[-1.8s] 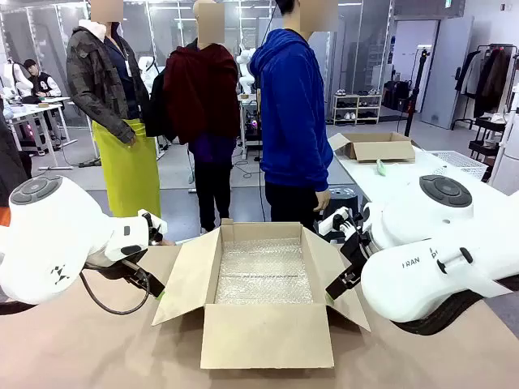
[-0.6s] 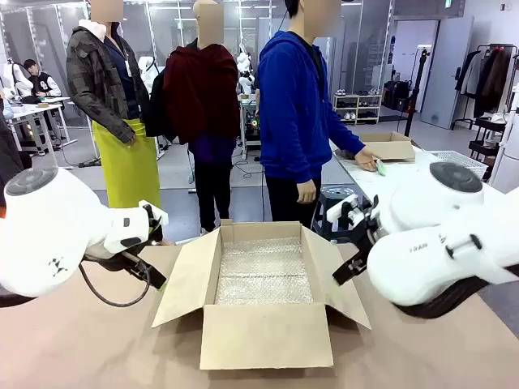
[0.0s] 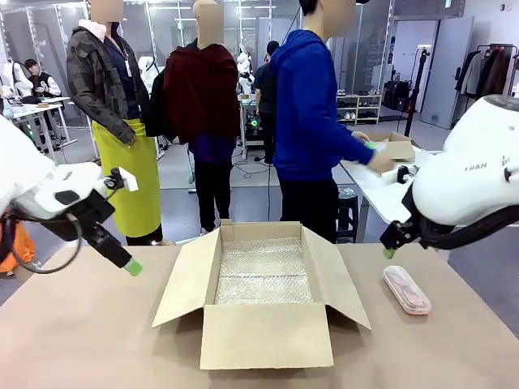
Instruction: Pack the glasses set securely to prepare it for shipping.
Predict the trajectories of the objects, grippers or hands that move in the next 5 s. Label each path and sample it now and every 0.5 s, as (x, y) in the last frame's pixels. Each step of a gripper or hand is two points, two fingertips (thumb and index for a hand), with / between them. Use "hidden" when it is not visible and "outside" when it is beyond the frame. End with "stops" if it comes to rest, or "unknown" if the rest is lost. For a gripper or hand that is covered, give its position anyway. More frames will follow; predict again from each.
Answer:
clear case with pink glasses: (407, 289) (407, 289) (407, 289) (407, 289) (407, 289) (408, 289) (410, 287) (405, 244) (329, 231) (282, 233) (266, 246)
clear case with green glasses: (374, 147) (378, 136) (370, 132) (361, 129) (359, 125) (360, 126) (362, 126) (362, 133) hidden hidden hidden
hand on the left: (390, 160)/(392, 168) outside outside (386, 99)/(390, 106) (357, 117)/(359, 123) (361, 119)/(364, 124) (367, 122)/(372, 129) (358, 135)/(362, 143) outside outside outside
hand on the right: (369, 139)/(371, 145) outside outside outside (345, 126)/(350, 134) (347, 128)/(353, 136) (349, 130)/(354, 138) (362, 124)/(359, 132) outside outside outside
robot's left gripper: (138, 271)/(123, 253) (121, 258)/(106, 242) stops
robot's right gripper: (424, 249)/(389, 256) (430, 264)/(394, 265) (433, 266)/(397, 267) (433, 283)/(398, 283) (427, 293)/(393, 292) (419, 297)/(395, 296) (418, 289)/(395, 288) (410, 246)/(388, 249) (337, 226)/(327, 237) (281, 230)/(277, 241) (266, 248)/(264, 260)

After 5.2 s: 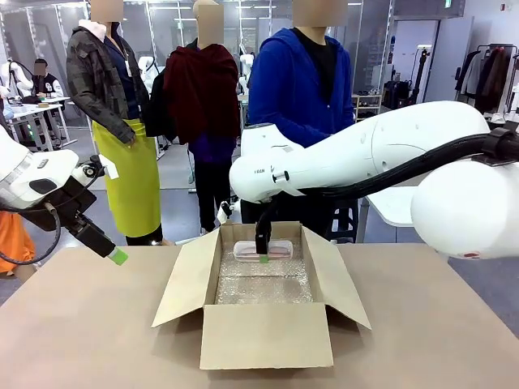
clear case with pink glasses: (263, 251) (265, 250) (263, 260) (263, 266) stops
robot's right gripper: (266, 250)/(263, 261) (268, 248)/(265, 260) (265, 259)/(262, 271) (263, 254)/(261, 270) (262, 251)/(259, 268) (262, 251)/(260, 268) (262, 251)/(260, 268) (276, 226)/(271, 243) (314, 222)/(300, 238) (360, 242)/(337, 254) (398, 247)/(370, 257)

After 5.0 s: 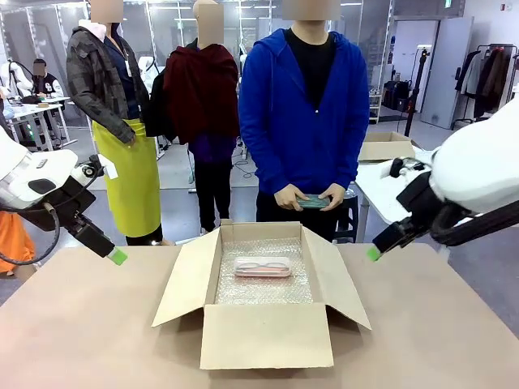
robot's right gripper: (398, 247)/(370, 257) (413, 240)/(383, 248) (409, 242)/(379, 250) stops

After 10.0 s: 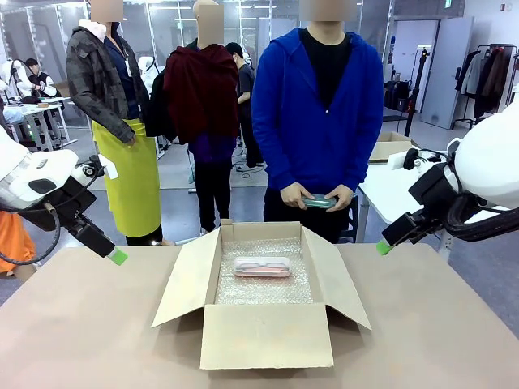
clear case with green glasses: (318, 201) (327, 202) (343, 204) (363, 205) (384, 236) (411, 279) (409, 285) stops
hand on the left: (313, 198)/(306, 209) (323, 193)/(315, 211) (331, 198)/(332, 214) (354, 202)/(356, 217) (374, 235)/(376, 247) (387, 258)/(389, 274) (366, 235)/(366, 249) (348, 215)/(345, 226) (395, 200)/(402, 210) (375, 203)/(373, 213) (375, 187)/(373, 197)
hand on the right: (325, 197)/(327, 211) (336, 199)/(337, 212) (355, 196)/(358, 212) (375, 192)/(375, 206) (371, 193)/(366, 200) (370, 188)/(366, 195) (377, 174)/(373, 181) (382, 170)/(379, 177) outside (355, 181)/(360, 177) (349, 154)/(348, 160)
robot's right gripper: (409, 242)/(380, 250) (409, 242)/(380, 250) (409, 242)/(380, 250) (409, 242)/(380, 250) (409, 242)/(380, 250) (409, 242)/(380, 250) (409, 242)/(380, 250) (426, 238)/(397, 246) (428, 231)/(402, 240) (408, 239)/(408, 256) (398, 257)/(411, 276)

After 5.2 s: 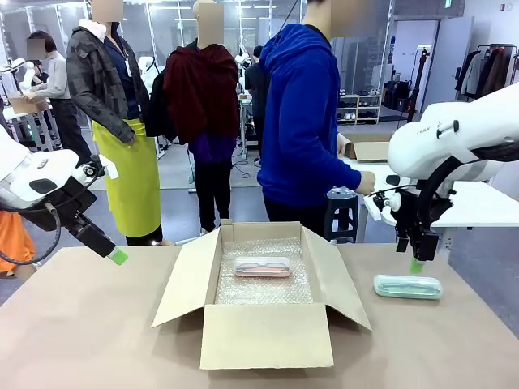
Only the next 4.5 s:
clear case with green glasses: (408, 287) (408, 287) (408, 287) (408, 287) (408, 287) (407, 286) (412, 271) (403, 247) (349, 233) (294, 241)
loose bubble wrap sheet: hidden hidden hidden (414, 169) (400, 171) (387, 169) (383, 157) (380, 149) stops
hand on the left: (375, 180)/(373, 190) (391, 144)/(395, 150) outside outside (393, 173)/(391, 181) (387, 167)/(390, 176) (386, 145)/(392, 154) (385, 132)/(389, 139) (383, 135)/(385, 142) outside
hand on the right: (347, 143)/(344, 152) outside outside outside outside (358, 145)/(359, 150) outside outside outside outside
robot's right gripper: (401, 254)/(414, 273) (402, 253)/(415, 273) (406, 269)/(418, 289) (409, 278)/(420, 299) (408, 281)/(419, 302) (409, 287)/(415, 299) (410, 273)/(417, 288) (411, 246)/(420, 258) (346, 230)/(350, 241) (293, 239)/(294, 250)

